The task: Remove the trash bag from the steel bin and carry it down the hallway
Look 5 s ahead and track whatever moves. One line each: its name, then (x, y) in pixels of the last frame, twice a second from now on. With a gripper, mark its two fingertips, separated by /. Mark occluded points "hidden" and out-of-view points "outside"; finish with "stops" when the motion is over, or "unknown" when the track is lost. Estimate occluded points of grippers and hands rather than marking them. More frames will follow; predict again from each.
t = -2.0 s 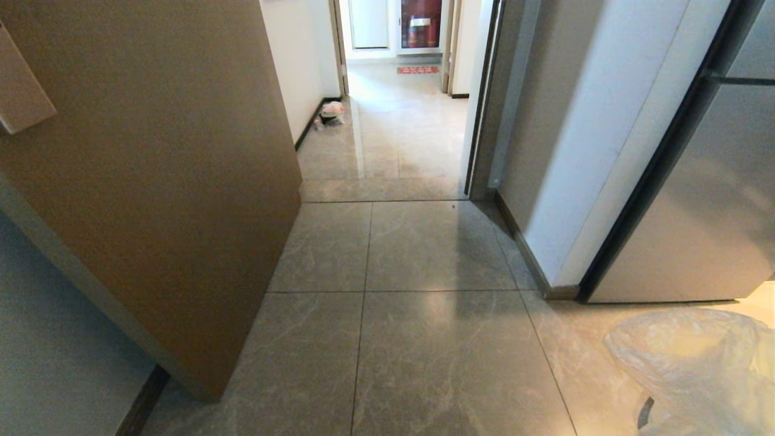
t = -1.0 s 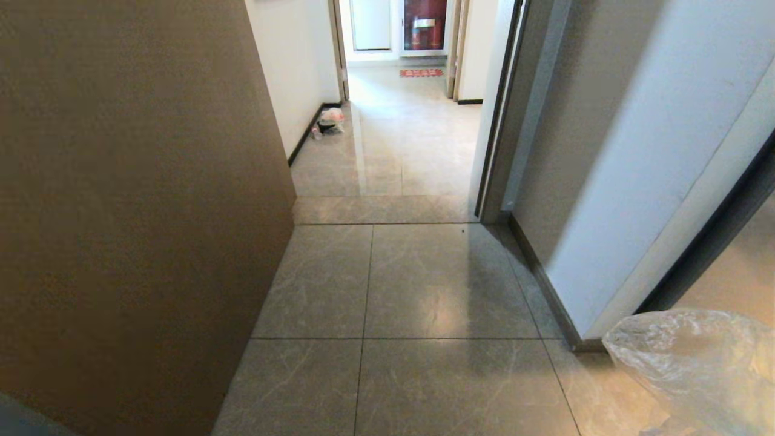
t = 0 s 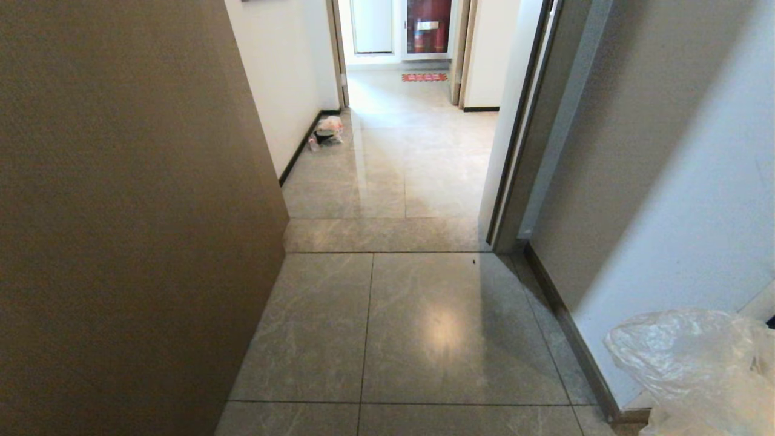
translucent plastic trash bag: (702, 375) (702, 375) (702, 375) (702, 375) (702, 375) (702, 375) (702, 375) (703, 376) (719, 382) (734, 389) (747, 395)

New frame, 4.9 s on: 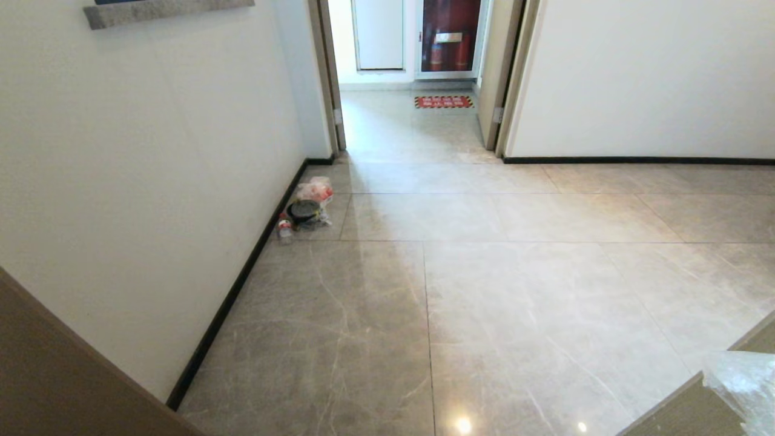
translucent plastic trash bag: (747, 395) hidden hidden hidden (759, 412) (750, 405) (740, 399) (732, 392) (736, 393) (740, 394) (742, 395)

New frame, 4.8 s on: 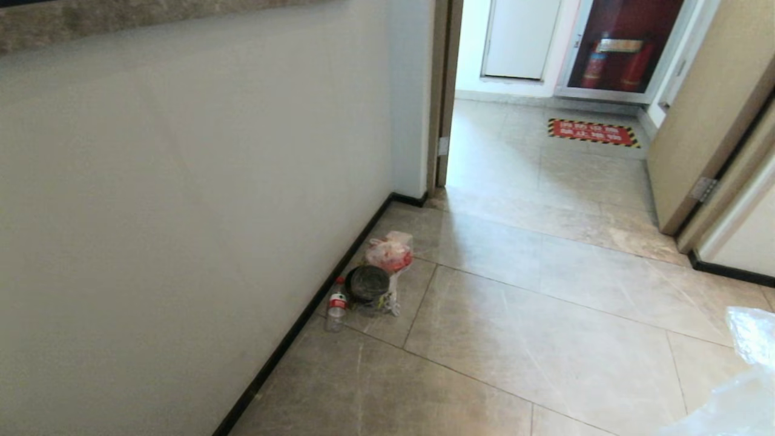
translucent plastic trash bag: (742, 395) (742, 395) (742, 395) (743, 393) (733, 392) (746, 391) (743, 389) (726, 388) (713, 376) (700, 361) (628, 338)
robot's right gripper: outside outside outside outside outside outside outside outside outside outside (649, 309)/(650, 308)

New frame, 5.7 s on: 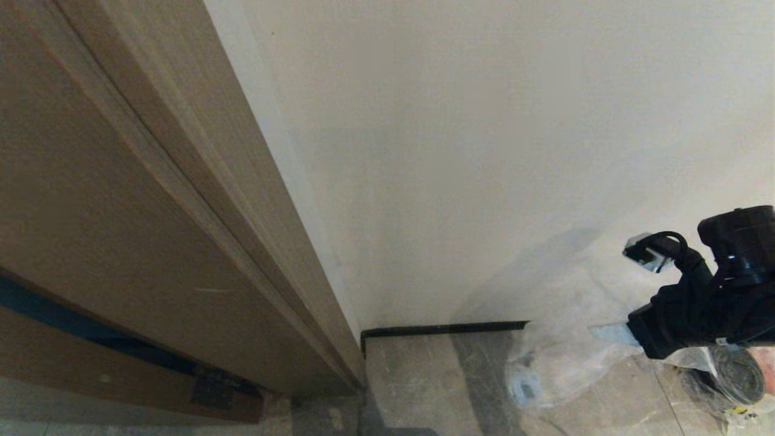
translucent plastic trash bag: (584, 343) (578, 348) (567, 349) (568, 357) (565, 348) (572, 342) (578, 336) (582, 332) (585, 334) (580, 325) (587, 333)
robot's right gripper: (589, 331)/(618, 313) (580, 349)/(616, 323) (577, 350)/(617, 322) (568, 347)/(608, 318) (566, 339)/(602, 314) (583, 322)/(584, 321) (583, 311)/(584, 310) (587, 302)/(599, 291) (577, 309)/(607, 283) (584, 288)/(622, 253) (597, 302)/(636, 259)

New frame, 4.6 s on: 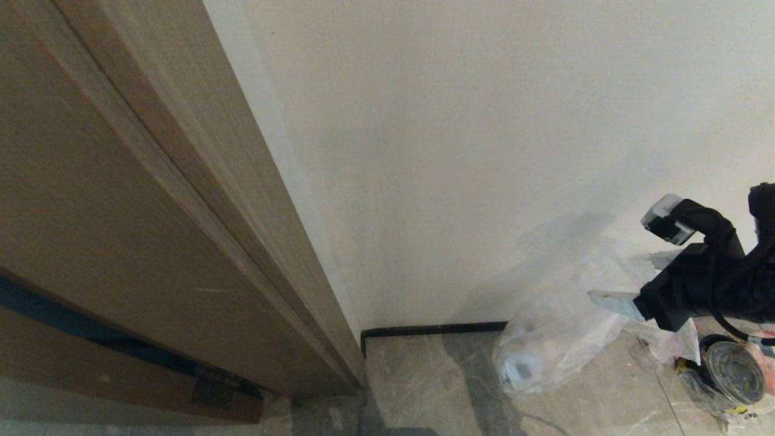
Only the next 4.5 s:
translucent plastic trash bag: (579, 322) (589, 336) (592, 352) (582, 371) (578, 382) stops
robot's right gripper: (588, 294)/(627, 257) (600, 305)/(640, 261) (608, 291)/(652, 246) (607, 280)/(651, 234) (636, 289)/(676, 269) (703, 350)/(705, 349) outside outside outside outside

